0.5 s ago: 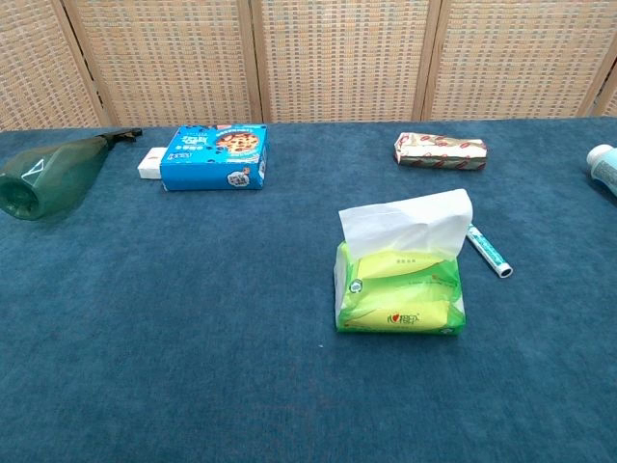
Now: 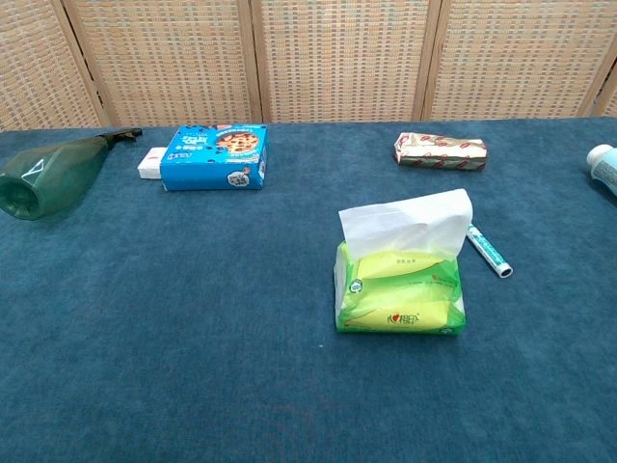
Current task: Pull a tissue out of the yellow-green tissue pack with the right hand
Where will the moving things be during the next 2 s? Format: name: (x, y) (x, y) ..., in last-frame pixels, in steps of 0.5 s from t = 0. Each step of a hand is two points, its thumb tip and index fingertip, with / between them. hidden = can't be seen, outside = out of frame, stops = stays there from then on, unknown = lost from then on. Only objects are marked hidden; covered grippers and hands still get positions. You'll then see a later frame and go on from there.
white tissue: (406, 226) (406, 226) (406, 226) (396, 197) (389, 154)
right robot hand: outside (582, 209)/(483, 83) (461, 267)/(396, 205) (406, 192)/(395, 178) (392, 136)/(384, 121)

